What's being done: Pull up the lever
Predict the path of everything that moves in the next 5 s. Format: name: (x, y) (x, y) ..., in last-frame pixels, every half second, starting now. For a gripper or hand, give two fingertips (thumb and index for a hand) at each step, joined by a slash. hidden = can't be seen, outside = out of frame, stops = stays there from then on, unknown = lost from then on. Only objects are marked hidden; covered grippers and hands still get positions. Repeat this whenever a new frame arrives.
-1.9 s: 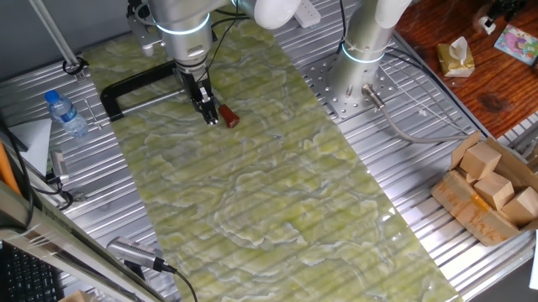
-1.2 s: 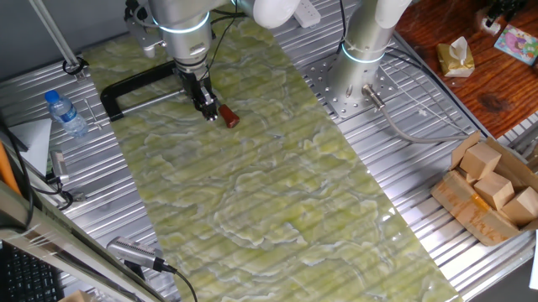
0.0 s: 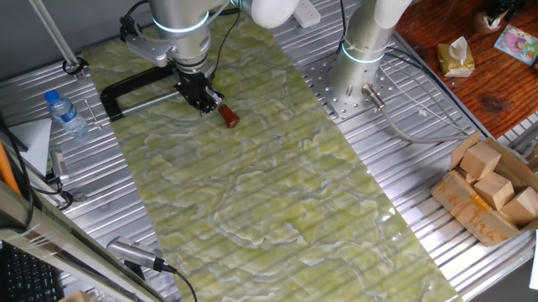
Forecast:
human hand on the left: (488, 20)/(492, 27) (488, 22)/(493, 29) (488, 26)/(494, 33) (488, 25)/(491, 33) (488, 25)/(490, 32) (488, 25)/(490, 32) (489, 24)/(491, 31) (499, 19)/(504, 26) (502, 18)/(508, 24) stops

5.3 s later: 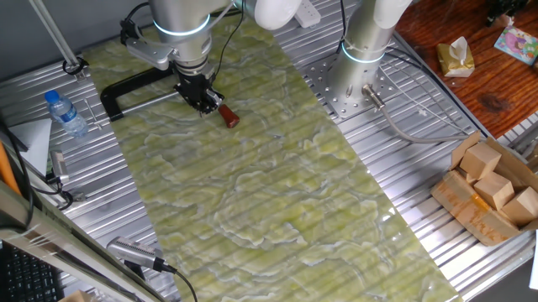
human hand on the left: (504, 18)/(509, 23) (501, 18)/(505, 23) (496, 19)/(498, 24) (484, 20)/(483, 26) (479, 21)/(476, 27) (483, 23)/(482, 29) (488, 24)/(488, 30) stops
gripper: (208, 115)/(208, 115) (208, 115)/(208, 115) (208, 115)/(208, 115) (208, 115)/(208, 115) (208, 115)/(208, 115) (206, 114)/(206, 114) (204, 96)/(204, 96) (210, 81)/(210, 81) (212, 82)/(212, 82) (221, 87)/(215, 90) (223, 96)/(217, 99)

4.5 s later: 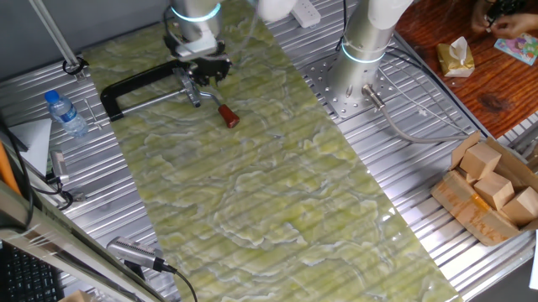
gripper: (220, 86)/(214, 88) (223, 94)/(217, 97) (222, 104)/(216, 106) (223, 100)/(217, 103) (224, 100)/(215, 105) (225, 100)/(215, 105) (224, 100)/(215, 105) (225, 100)/(215, 105) (226, 100)/(215, 106) (230, 103)/(223, 105) (234, 113)/(232, 114)

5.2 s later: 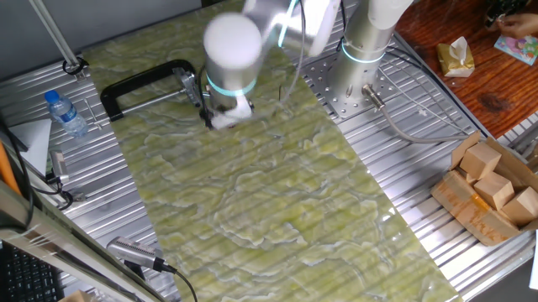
gripper: (234, 122)/(234, 122) (236, 131)/(236, 131) (238, 132)/(238, 132) (240, 135)/(240, 135) (240, 136)/(240, 136) (240, 136)/(240, 136) (240, 135)/(240, 135) (241, 136)/(241, 136) (246, 134)/(246, 134) (246, 131)/(246, 131) (244, 129)/(244, 129)

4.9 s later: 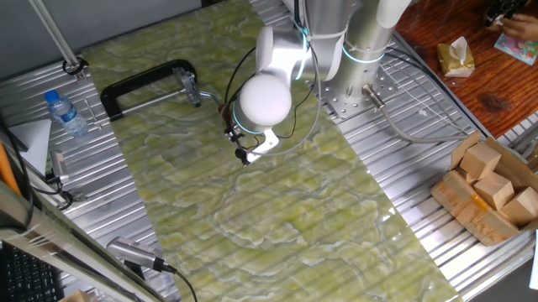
human hand on the right: (504, 20)/(500, 26) (506, 19)/(502, 26) (506, 19)/(502, 26) (505, 19)/(501, 26) (504, 21)/(501, 29) (508, 21)/(504, 28) (514, 17)/(509, 23) (515, 19)/(509, 25) (517, 21)/(511, 27) (520, 21)/(515, 28) (520, 22)/(516, 30)
gripper: (244, 129)/(244, 129) (244, 126)/(244, 126) (243, 127)/(243, 127) (241, 128)/(241, 128) (241, 128)/(241, 128) (240, 126)/(240, 126) (239, 125)/(239, 125) (236, 116)/(236, 116) (228, 101)/(223, 105) (223, 95)/(218, 99) (226, 95)/(217, 102)

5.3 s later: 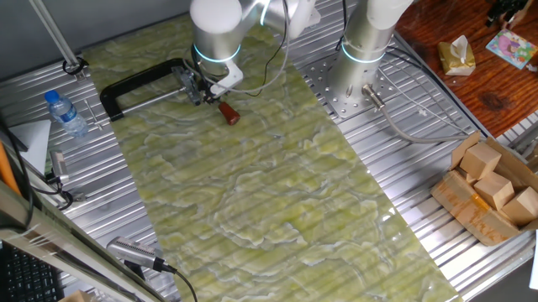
human hand on the right: (520, 23)/(516, 30) (519, 23)/(516, 32) (519, 23)/(516, 32) (519, 24)/(514, 33) (514, 25)/(509, 34) (513, 16)/(508, 23) outside outside outside outside outside
gripper: (229, 95)/(218, 102) (227, 97)/(220, 102) (226, 99)/(221, 102) (222, 100)/(219, 102) stops

